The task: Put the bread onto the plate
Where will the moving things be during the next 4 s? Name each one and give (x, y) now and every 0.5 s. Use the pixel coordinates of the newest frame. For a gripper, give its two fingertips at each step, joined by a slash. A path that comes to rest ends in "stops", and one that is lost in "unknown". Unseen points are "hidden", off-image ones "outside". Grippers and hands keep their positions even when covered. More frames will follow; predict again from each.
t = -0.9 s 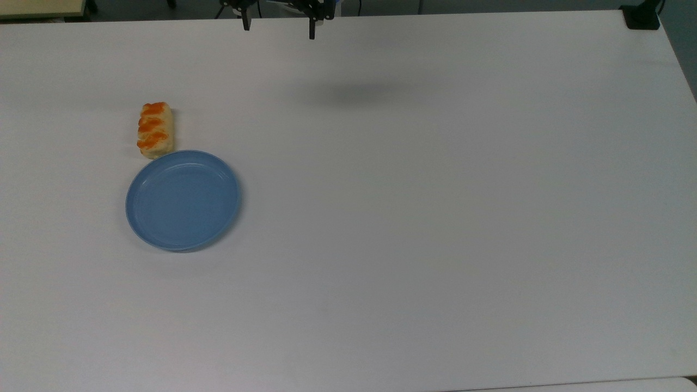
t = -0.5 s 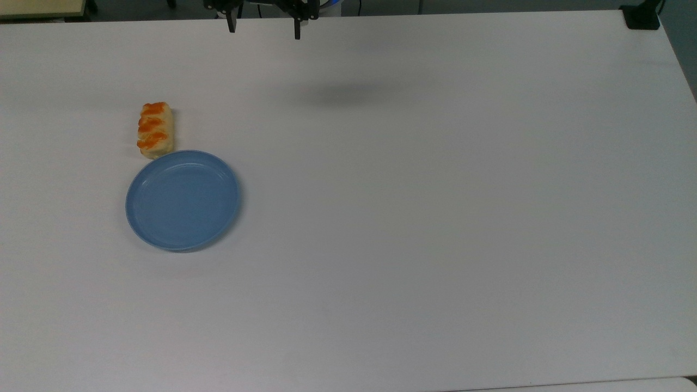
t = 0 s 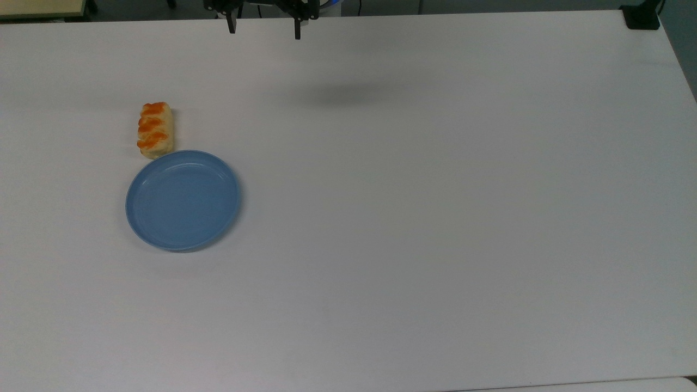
golden bread: (156, 131) (156, 131) (156, 131) (156, 131) (155, 131) (145, 133) (168, 185) (178, 198) (180, 199)
gripper: (235, 29)/(293, 34) (166, 38)/(223, 39) (123, 76)/(172, 79) (132, 120)/(176, 122) (151, 124)/(168, 125) (135, 114)/(148, 115) (166, 183)/(182, 184) (158, 192)/(202, 195) (150, 143)/(207, 150)

